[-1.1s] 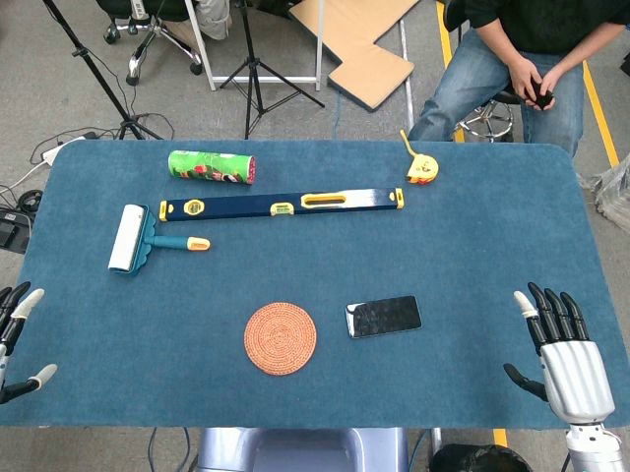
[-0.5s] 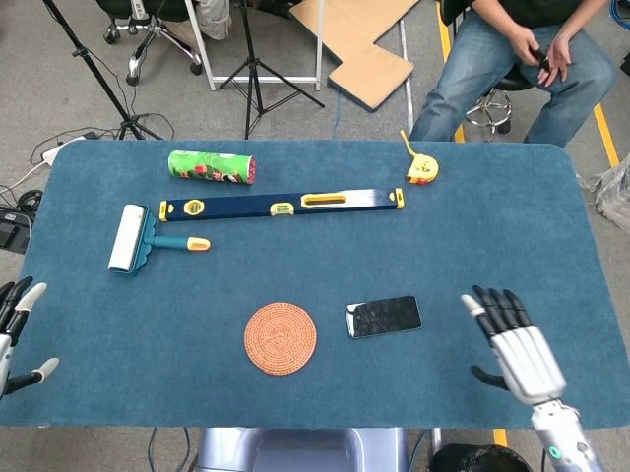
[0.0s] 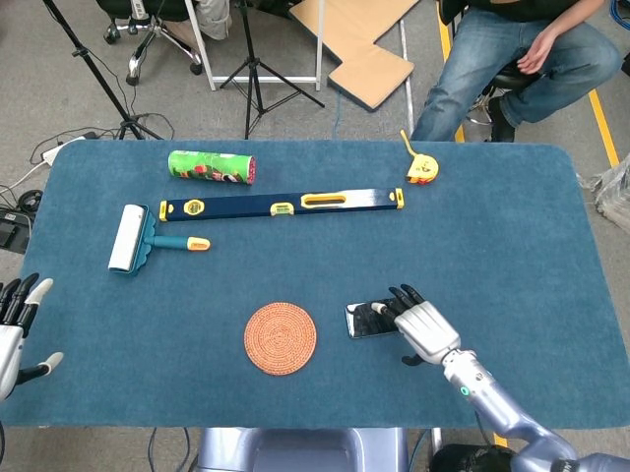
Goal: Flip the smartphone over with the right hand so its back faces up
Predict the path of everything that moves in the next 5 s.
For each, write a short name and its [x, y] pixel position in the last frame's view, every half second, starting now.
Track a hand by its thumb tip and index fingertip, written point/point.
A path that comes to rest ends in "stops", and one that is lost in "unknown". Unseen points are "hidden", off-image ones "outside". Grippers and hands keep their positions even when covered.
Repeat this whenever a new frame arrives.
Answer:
smartphone with black screen and light blue back: [384, 317] [384, 317] [384, 317] [382, 316] [371, 310] [351, 292] [342, 287] [351, 292] [359, 297] stops
left robot hand: [61, 355]/[51, 280] [64, 352]/[55, 278] [65, 351]/[57, 278] [66, 351]/[58, 278] [67, 351]/[59, 278] [67, 352]/[60, 280] [70, 355]/[63, 282] [72, 357]/[67, 284] [74, 357]/[70, 285] [78, 360]/[74, 287] [75, 346]/[67, 275]
right robot hand: [403, 359]/[373, 306] [380, 343]/[355, 298] [370, 337]/[345, 302] [366, 336]/[343, 301] [357, 329]/[338, 290] [340, 306]/[332, 262] [340, 286]/[343, 246] [359, 284]/[364, 253] [376, 284]/[385, 246] [405, 270]/[425, 216] [450, 314]/[448, 242]
human hand on the left: outside outside outside outside [598, 1]/[607, 6] outside [590, 2]/[595, 9] [592, 1]/[598, 7] [591, 1]/[598, 6] [591, 1]/[597, 8] [588, 3]/[596, 11]
human hand on the right: [520, 62]/[522, 72] [506, 69]/[508, 75] stops

